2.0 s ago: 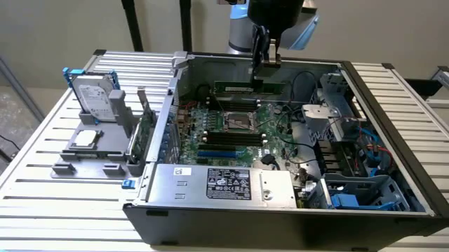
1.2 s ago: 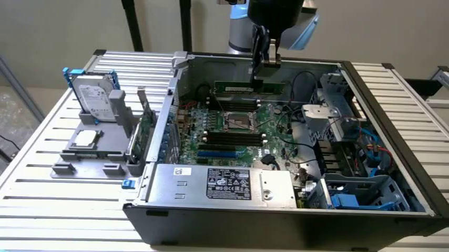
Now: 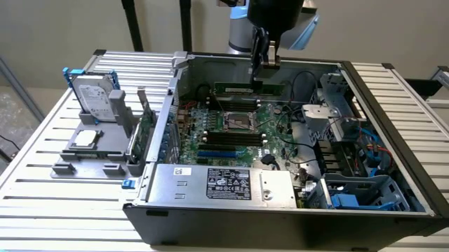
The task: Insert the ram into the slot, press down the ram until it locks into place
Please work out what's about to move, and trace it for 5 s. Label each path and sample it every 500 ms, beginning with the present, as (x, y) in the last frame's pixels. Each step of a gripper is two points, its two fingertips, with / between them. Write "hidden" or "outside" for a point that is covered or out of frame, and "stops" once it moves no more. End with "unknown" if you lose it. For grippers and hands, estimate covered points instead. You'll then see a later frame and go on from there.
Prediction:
green RAM stick: (248, 89) (247, 92) (246, 95) (245, 99) (244, 103) (243, 106) (242, 109) (240, 112) (239, 116) (238, 119) (238, 121)
gripper: (255, 85)/(255, 86) (254, 89)/(254, 90) (252, 92)/(252, 93) (251, 96)/(251, 97) (250, 100)/(250, 101) (248, 103)/(249, 104) (247, 107)/(247, 107) (246, 110)/(246, 111) (244, 113)/(245, 114) (244, 116)/(244, 117) (243, 119)/(243, 120)

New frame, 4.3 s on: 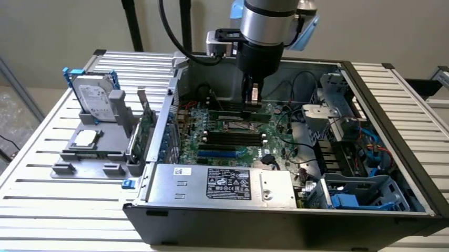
green RAM stick: (239, 118) (238, 120) (238, 123) (237, 126) (237, 129) (237, 132) (236, 134) stops
gripper: (244, 115)/(244, 116) (244, 118)/(244, 119) (243, 121)/(243, 122) (242, 124)/(242, 125) (242, 127)/(242, 128) (241, 130)/(241, 130) (241, 132)/(241, 132) stops

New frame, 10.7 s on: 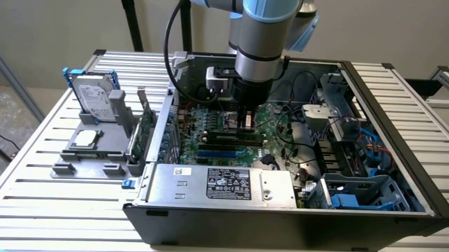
gripper: (239, 137)/(239, 138) (239, 137)/(239, 138) (238, 137)/(238, 138) (238, 137)/(238, 138) (238, 137)/(238, 138) (238, 137)/(238, 138) (239, 133)/(239, 136) (240, 127)/(240, 130) stops

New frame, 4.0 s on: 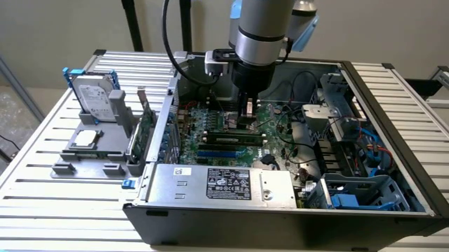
gripper: (240, 126)/(240, 129) (240, 126)/(240, 129) (240, 127)/(240, 127) (240, 127)/(240, 127) (240, 127)/(240, 127) (239, 128)/(239, 128) (238, 131)/(238, 131) (237, 133)/(237, 133) (236, 135)/(236, 136) (236, 138)/(236, 138) (236, 134)/(236, 134)

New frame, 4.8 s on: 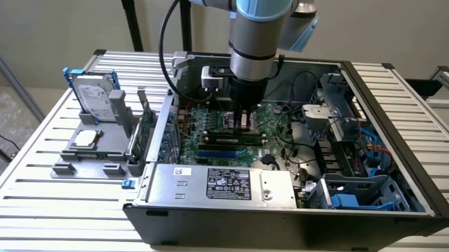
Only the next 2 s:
gripper: (236, 137)/(236, 137) (237, 130)/(237, 130) stops

